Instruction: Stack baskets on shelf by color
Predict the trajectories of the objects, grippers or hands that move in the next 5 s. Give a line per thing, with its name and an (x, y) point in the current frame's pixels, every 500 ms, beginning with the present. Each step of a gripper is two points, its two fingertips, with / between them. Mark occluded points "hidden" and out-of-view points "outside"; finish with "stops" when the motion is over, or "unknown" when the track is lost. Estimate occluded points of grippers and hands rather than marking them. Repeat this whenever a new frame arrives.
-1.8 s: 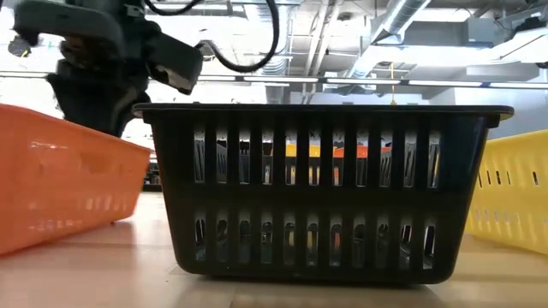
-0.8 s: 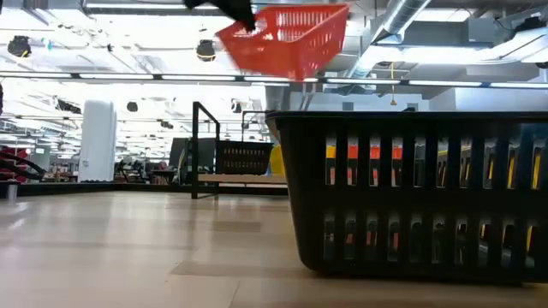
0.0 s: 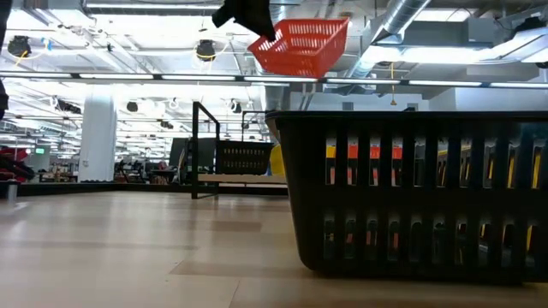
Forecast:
orange plastic basket: (302, 47) (296, 56) (300, 53) (304, 52) (310, 47) (327, 50) (354, 33) hidden hidden (372, 2) (345, 68)
robot's left gripper: (272, 42)/(272, 42) (270, 47)/(270, 47) (275, 44)/(275, 44) (278, 41)/(278, 41) (291, 21)/(291, 21) outside (216, 1)/(216, 1) (185, 60)/(185, 60) (186, 70)/(186, 70) (186, 69)/(186, 69) (180, 69)/(180, 69)
robot's right gripper: outside (324, 21)/(326, 22) (309, 35)/(314, 36) (313, 59)/(314, 58) (325, 49)/(325, 49) (334, 57)/(334, 57) (361, 38)/(361, 38) outside outside (379, 10)/(379, 10) (355, 83)/(355, 83)

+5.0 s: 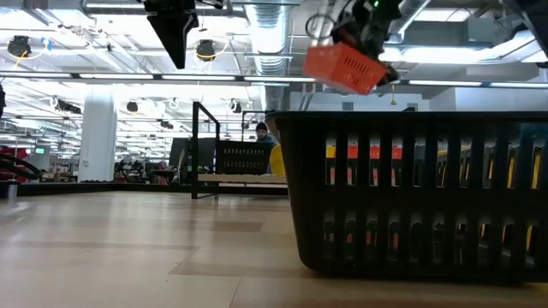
orange plastic basket: (345, 68) (351, 88) (356, 107) (361, 127) (360, 101) (358, 76) (346, 68) (353, 96) (359, 109) (356, 109) (353, 89)
robot's right gripper: (355, 83)/(355, 83) (368, 106)/(369, 106) (385, 126)/(385, 126) (381, 133)/(381, 133) (370, 128)/(370, 128) (371, 84)/(371, 84) (359, 76)/(359, 76) (370, 97)/(371, 97) (380, 113)/(380, 113) (374, 111)/(374, 111) (369, 103)/(369, 103)

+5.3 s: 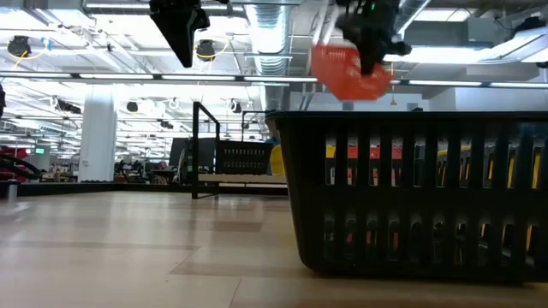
orange plastic basket: (351, 74) (383, 36) (414, 124) (429, 182) (424, 190) stops
robot's right gripper: (364, 79)/(364, 80) (395, 61)/(395, 61) (450, 125)/(450, 125) (528, 172)/(528, 172) (503, 175)/(509, 176) (433, 117)/(442, 122) (361, 116)/(366, 120) (374, 132)/(376, 131) (363, 137)/(366, 137) (355, 137)/(358, 138) (366, 158)/(369, 159)

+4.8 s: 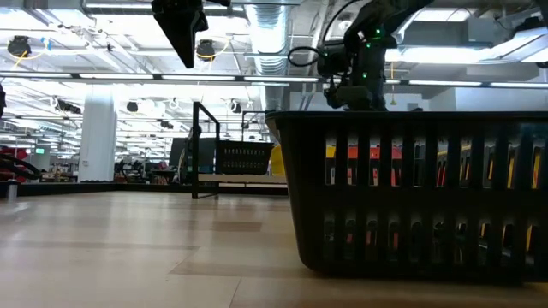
black plastic basket: (244, 157) (244, 157) (240, 157) (237, 157) (235, 157) stops
yellow plastic basket: (303, 160) (303, 160) (298, 160) (295, 160) stops
orange plastic basket: (368, 161) (368, 161) (365, 161) (358, 160) (355, 160) (353, 160) stops
robot's right gripper: (360, 147)/(364, 148) (371, 164)/(374, 164) (378, 163)/(378, 163) (376, 152)/(376, 152) (369, 145)/(369, 145) (361, 144)/(361, 144) (359, 159)/(359, 159) (361, 163)/(360, 163) (375, 160)/(372, 162) (352, 131)/(349, 135) (379, 79)/(382, 90)

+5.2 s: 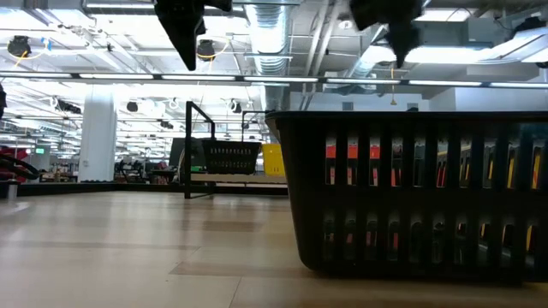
orange plastic basket: (424, 190) (424, 190) (424, 190) (415, 172) (374, 81) (358, 52) (360, 63) (339, 113) (342, 129) (346, 144) (348, 157)
robot's right gripper: (398, 58)/(401, 70) (470, 109)/(473, 114) (468, 172)/(470, 173) (478, 193)/(479, 193) (377, 86)/(377, 86) (380, 52)/(380, 52) (374, 66)/(374, 66) (358, 114)/(358, 114) (369, 122)/(369, 122) (366, 143)/(366, 143) (359, 138)/(367, 139)

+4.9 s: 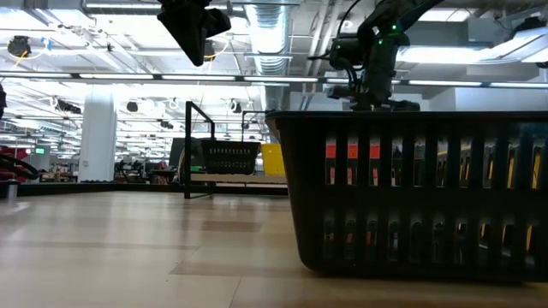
orange plastic basket: (348, 157) (348, 157) (348, 157) (348, 157) (348, 157) (348, 157) (348, 157) (338, 157) (330, 157) stops
black plastic basket: (231, 157) (231, 157) (231, 157) (231, 157) (231, 157) (231, 157) (231, 157) (217, 157) (206, 157) stops
yellow plastic basket: (290, 159) (290, 159) (290, 159) (290, 159) (290, 159) (290, 159) (290, 159) (277, 160) (267, 160) stops
orange plastic basket: (349, 160) (349, 160) (349, 160) (349, 160) (349, 160) (349, 160) (349, 160) (338, 160) (330, 160) stops
robot's right gripper: (361, 141)/(366, 142) (349, 116)/(363, 121) (333, 70)/(340, 76) (344, 101)/(346, 102) (336, 114)/(337, 115) (341, 123)/(341, 123) (343, 123)/(343, 124) (340, 131)/(341, 131) (339, 131)/(339, 131) (344, 132)/(344, 132) (344, 155)/(344, 156)

